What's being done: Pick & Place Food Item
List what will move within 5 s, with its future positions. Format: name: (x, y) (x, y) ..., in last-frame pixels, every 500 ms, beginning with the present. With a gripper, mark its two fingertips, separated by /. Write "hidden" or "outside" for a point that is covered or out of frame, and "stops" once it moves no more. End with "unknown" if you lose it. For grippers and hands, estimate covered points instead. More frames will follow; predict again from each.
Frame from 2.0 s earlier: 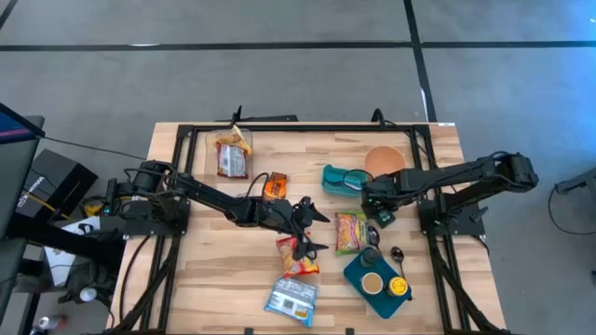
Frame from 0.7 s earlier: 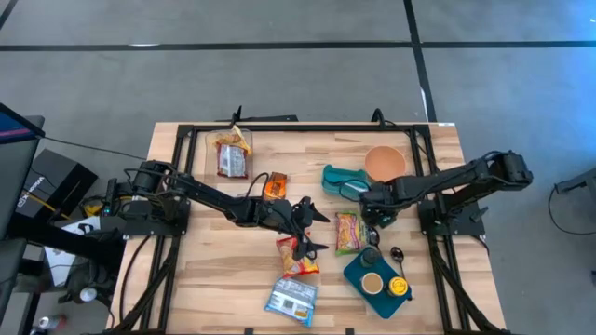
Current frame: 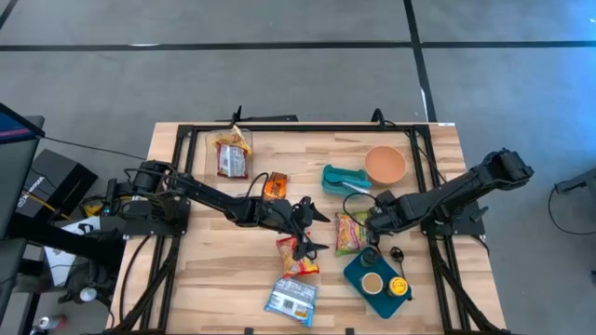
robot's right gripper: (377, 223)/(397, 213) (377, 222)/(398, 213) (375, 222)/(395, 212) (376, 222)/(396, 213) (375, 223)/(391, 215) (376, 223)/(389, 216) (376, 223)/(389, 216) (376, 222)/(389, 215) (373, 221)/(387, 215) (371, 222)/(385, 215) (368, 219)/(382, 213)

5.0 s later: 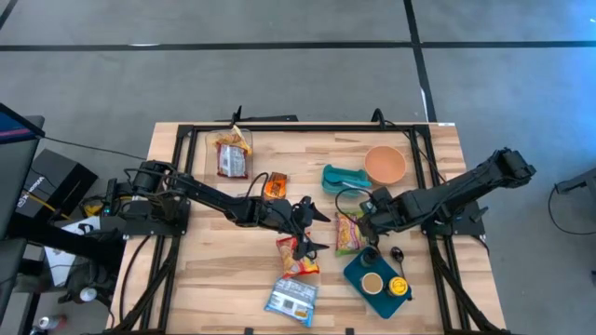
dark green can: (372, 213) (372, 213) (370, 212) (369, 211) (368, 212) (368, 215) (367, 218) (367, 222) (368, 225) (371, 224) (375, 225)
robot's right gripper: (368, 219)/(382, 213) (366, 218)/(380, 212) (365, 216)/(379, 210) (363, 217)/(377, 210) (362, 220)/(376, 214) (363, 222)/(376, 217) (363, 226)/(377, 222) (363, 231)/(376, 226) (363, 232)/(376, 229) (365, 231)/(379, 231) (369, 229)/(384, 234)

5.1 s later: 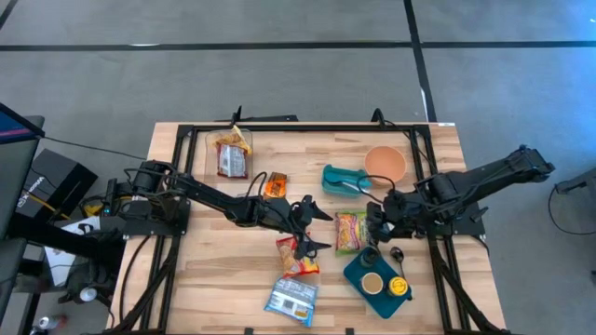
dark green can: (376, 225) (379, 226) (382, 226) (382, 224) (379, 223) (380, 225) (377, 229) (371, 235) (362, 235) (358, 231) (357, 229)
robot's left gripper: (333, 221)/(331, 246) (333, 221)/(331, 246) (333, 220)/(332, 246) (333, 220)/(332, 246) (333, 220)/(332, 246) (332, 221)/(331, 246) (333, 220)/(332, 245) (337, 210)/(332, 238) (337, 210)/(333, 238) (338, 210)/(334, 238) (341, 214)/(335, 242)
robot's right gripper: (370, 231)/(385, 237) (372, 233)/(388, 240) (376, 230)/(391, 238) (374, 226)/(388, 232) (372, 225)/(386, 231) (374, 228)/(389, 234) (374, 231)/(389, 237) (364, 240)/(379, 244) (356, 236)/(370, 241) (353, 233)/(367, 238) (351, 231)/(364, 236)

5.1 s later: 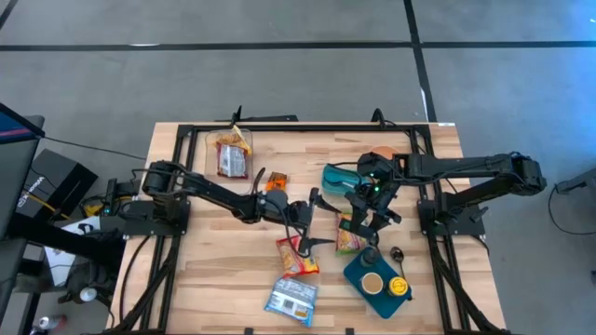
robot's left gripper: (341, 213)/(336, 241) (349, 218)/(345, 242) (355, 218)/(350, 241) (358, 222)/(353, 243) (358, 221)/(354, 242) (357, 224)/(354, 239) stops

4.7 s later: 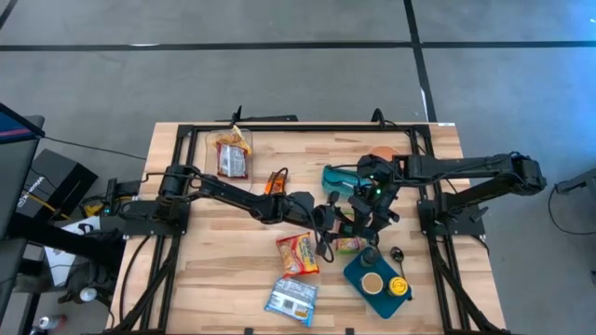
dark green can: (356, 230) (355, 230) (354, 229) (353, 229) (349, 230) (345, 231) (341, 233) (334, 233) (327, 233) (324, 236) (321, 238)
robot's left gripper: (357, 226)/(354, 236) (357, 226)/(354, 236) (356, 226)/(354, 237) (355, 227)/(353, 236) (353, 228)/(351, 237) (349, 227)/(347, 236) (341, 230)/(339, 239) (337, 232)/(335, 239) (326, 231)/(325, 239) (321, 237)/(319, 245) (320, 237)/(319, 245)
robot's right gripper: (353, 234)/(365, 238) (353, 234)/(365, 237) (352, 235)/(365, 236) (355, 237)/(363, 235) (363, 242)/(367, 236) (376, 244)/(381, 237) (371, 237)/(373, 224) (366, 236)/(360, 220) (350, 232)/(342, 213) (338, 224)/(331, 204) (332, 219)/(328, 204)

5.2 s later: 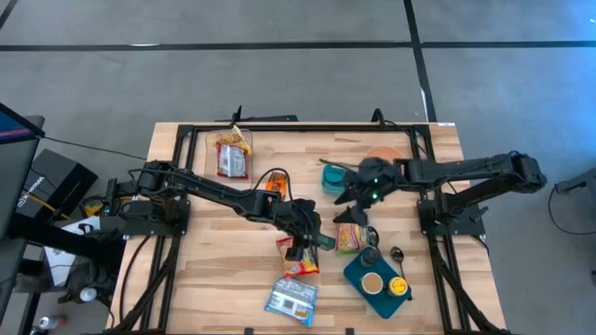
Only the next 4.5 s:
dark green can: (319, 239) (324, 237) (329, 235) (333, 233) (338, 235) (342, 237) (346, 239) stops
robot's left gripper: (320, 236)/(318, 246) (323, 233)/(322, 242) (328, 232)/(326, 241) (335, 230)/(333, 239) (340, 232)/(338, 242) (345, 237)/(342, 246) (347, 236)/(344, 245) (347, 236)/(344, 245) (348, 233)/(344, 247) (338, 222)/(333, 240)
robot's right gripper: (334, 221)/(335, 205) (346, 223)/(354, 201) (351, 228)/(360, 206) (355, 239)/(363, 218) (353, 247)/(361, 226) (348, 252)/(354, 230) (348, 249)/(353, 231) (349, 246)/(351, 238) stops

